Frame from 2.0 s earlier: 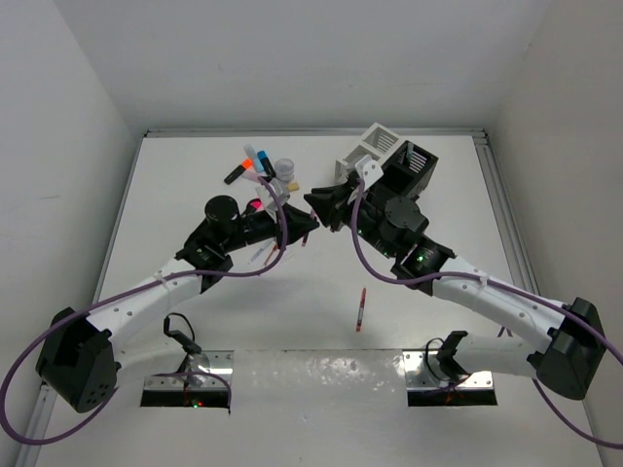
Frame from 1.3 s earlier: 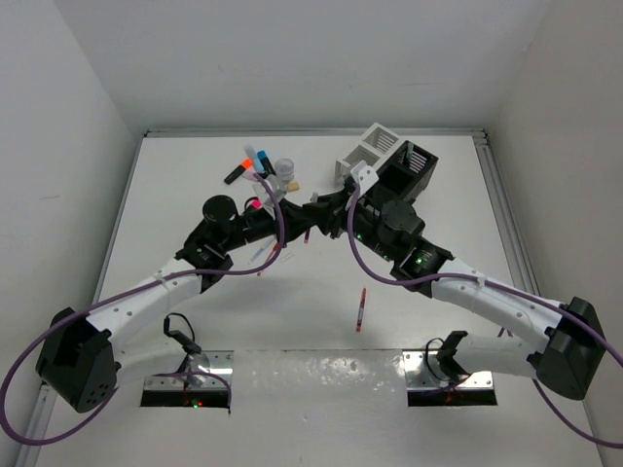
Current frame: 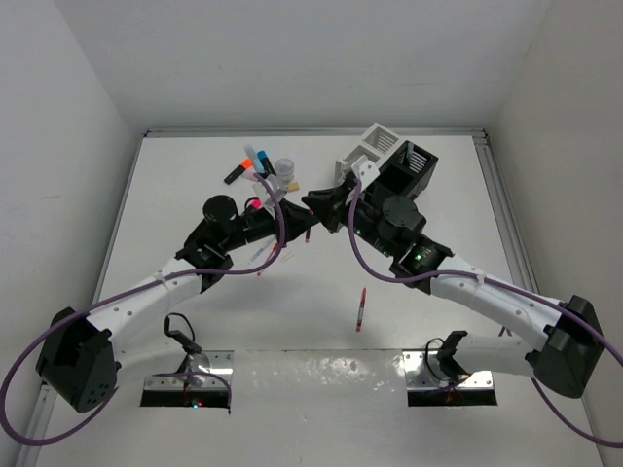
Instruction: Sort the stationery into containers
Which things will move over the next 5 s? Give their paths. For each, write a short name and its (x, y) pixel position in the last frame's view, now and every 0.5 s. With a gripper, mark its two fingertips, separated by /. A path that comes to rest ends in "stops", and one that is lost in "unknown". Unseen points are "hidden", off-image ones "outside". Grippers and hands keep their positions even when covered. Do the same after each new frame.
pink pen with clear cap: (311, 219) (308, 230) (305, 235) (302, 241) (302, 238) (306, 223) (305, 215) (304, 206) (303, 202) (303, 196) (303, 190)
robot's left gripper: (318, 216)/(320, 219) (315, 226)/(317, 229) (311, 231)/(313, 234) (309, 236)/(311, 239) (308, 239)/(310, 242) (313, 219)/(315, 223) (311, 209)/(313, 212) (310, 201)/(312, 204) stops
robot's right gripper: (305, 194)/(307, 192) (304, 211)/(306, 209) (302, 216)/(304, 214) (301, 221)/(303, 220) (301, 223)/(303, 222) (307, 213)/(320, 205) (325, 219)/(328, 216) (306, 235)/(319, 222) (303, 223)/(304, 222) (298, 211)/(300, 210) (297, 211)/(299, 210)

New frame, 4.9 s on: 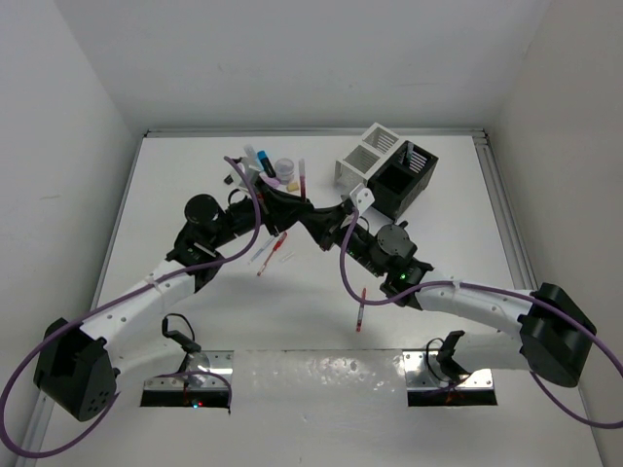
pink pen with clear cap: (303, 190) (303, 190) (301, 199) (300, 207) (301, 208) (301, 208) (300, 220) (298, 239) (300, 245) (302, 251) (303, 253)
robot's left gripper: (310, 201)/(313, 204) (310, 200)/(312, 203) (303, 210)/(305, 214) (302, 217)/(304, 221) (303, 218)/(305, 222) (303, 218)/(305, 222) (303, 225)/(306, 228) (300, 242)/(302, 245) (303, 250)/(305, 254) (307, 256)/(308, 259) (308, 259)/(309, 263)
robot's right gripper: (297, 211)/(299, 210) (290, 221)/(304, 207) (306, 236)/(332, 207) (295, 196)/(327, 171) (291, 184)/(315, 169) (301, 185)/(309, 180) (299, 194)/(302, 192) (297, 215)/(300, 213) (297, 224)/(300, 222) (297, 229)/(300, 227) (294, 232)/(297, 230)

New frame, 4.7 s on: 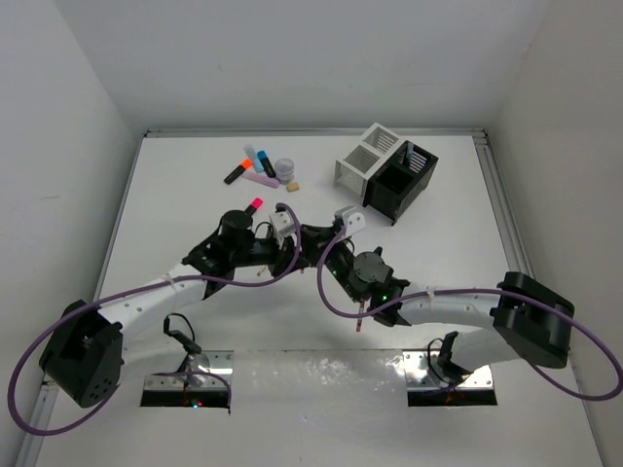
pink pen with clear cap: (303, 252) (303, 253) (303, 254) (303, 255) (303, 250) (303, 246) (304, 241) (306, 224) stops
robot's left gripper: (307, 257)/(309, 260) (308, 260)/(309, 263) (308, 260)/(309, 263) (307, 261)/(309, 264) (307, 262)/(308, 266) (308, 254)/(310, 257) (310, 250)/(312, 253) (315, 229)/(317, 233) stops
robot's right gripper: (295, 230)/(299, 228) (295, 232)/(298, 231) (295, 232)/(298, 231) (294, 233)/(297, 232) (293, 234)/(296, 233) (297, 242)/(314, 234) (300, 242)/(328, 228) (301, 254)/(322, 237) (313, 241)/(326, 229) (306, 230)/(318, 218) (301, 218)/(311, 208)

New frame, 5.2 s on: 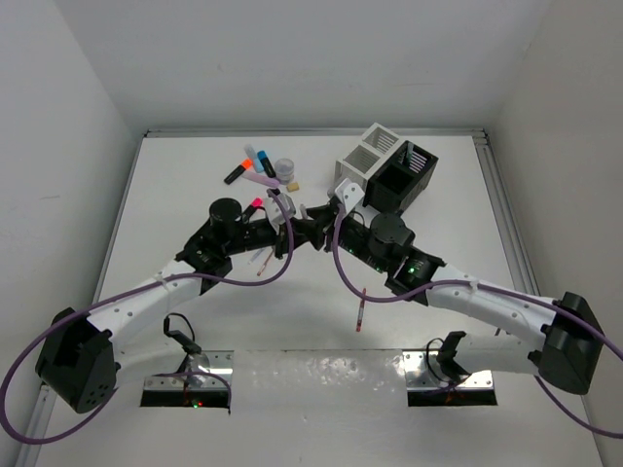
pink pen with clear cap: (308, 225) (306, 224) hidden hidden hidden hidden hidden (407, 159) hidden (407, 159) (407, 159)
red pen: (361, 309) (361, 309) (361, 309) (361, 309) (361, 309) (361, 309) (361, 309) (361, 309) (361, 309) (355, 300) (336, 273)
robot's left gripper: (316, 232)/(318, 236) (313, 224)/(320, 238) (293, 210)/(314, 238) (257, 211)/(287, 226) (250, 214)/(280, 226) (249, 213)/(279, 225) (246, 207)/(277, 219) (264, 243)/(277, 251) (280, 255)/(292, 261) (262, 246)/(279, 252) (257, 235)/(275, 240)
robot's right gripper: (295, 219)/(303, 210) (296, 213)/(298, 211) (358, 153)/(360, 152) (418, 127)/(420, 128) (416, 149)/(418, 150) (412, 155)/(418, 156) (406, 154)/(422, 157) (400, 130)/(418, 131) (356, 251)/(379, 249) (354, 308)/(368, 308) (355, 307)/(356, 307)

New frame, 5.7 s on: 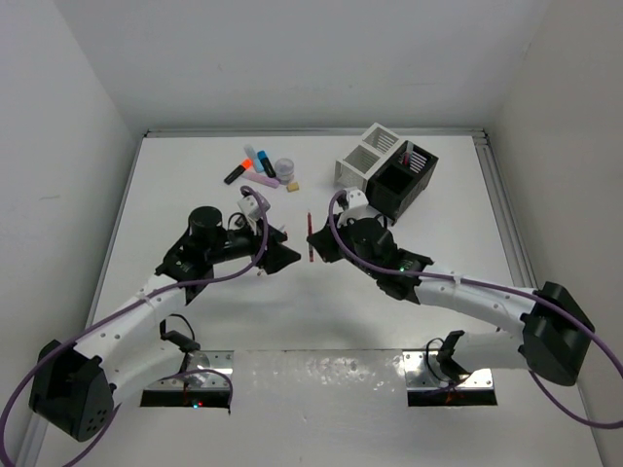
red pen: (311, 235) (301, 232) (291, 229) (254, 230) (214, 230) (207, 228) (206, 228) (207, 228) (217, 227) (249, 228) (280, 244)
clear pen cap: hidden hidden (287, 257) (287, 257) (287, 257) hidden hidden hidden hidden hidden (322, 192)
robot's left gripper: (288, 238)/(300, 256) (289, 232)/(300, 245) (294, 237)/(296, 239) (269, 232)/(272, 233) (216, 243)/(220, 242) (208, 241)/(212, 241) (208, 241)/(212, 241) (210, 240)/(214, 239) (212, 238)/(216, 238) (254, 237)/(256, 239) (282, 253)/(284, 256)
robot's right gripper: (309, 237)/(310, 236) (294, 230)/(295, 229) (289, 229)/(290, 229) (280, 237)/(303, 220) (280, 246)/(281, 224) (281, 257)/(278, 243) (282, 264)/(281, 256) (290, 270)/(291, 260) (289, 259)/(289, 258) (311, 213)/(312, 213) (323, 186)/(324, 186)

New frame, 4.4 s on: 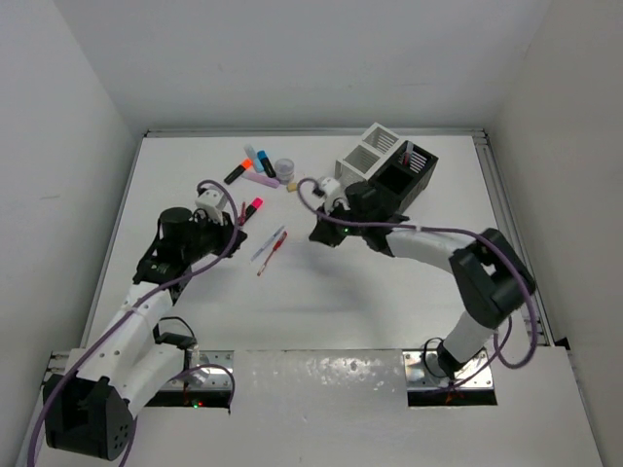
red pen: (240, 224) (272, 241) (277, 238) (267, 228) (259, 223) (257, 222) (255, 221) (253, 220) (251, 220) (252, 221) (269, 226)
clear pen cap: hidden (322, 192) hidden hidden hidden hidden hidden hidden hidden hidden (340, 206)
robot's left gripper: (242, 233)/(246, 234) (276, 250)/(278, 253) (288, 253)/(290, 255) (266, 235)/(269, 237) (260, 231)/(263, 233) (259, 231)/(262, 233) (257, 228)/(260, 230) (255, 227)/(258, 229) (253, 228)/(256, 229) (253, 228)/(256, 229) (272, 235)/(274, 238)
robot's right gripper: (309, 237)/(310, 236) (323, 189)/(324, 188) (326, 185)/(327, 185) (338, 249)/(338, 248) (356, 288)/(355, 284) (351, 244)/(375, 235) (357, 279)/(370, 299) (351, 279)/(357, 293) (364, 284)/(367, 290) (367, 281)/(368, 283) (341, 195)/(343, 196)

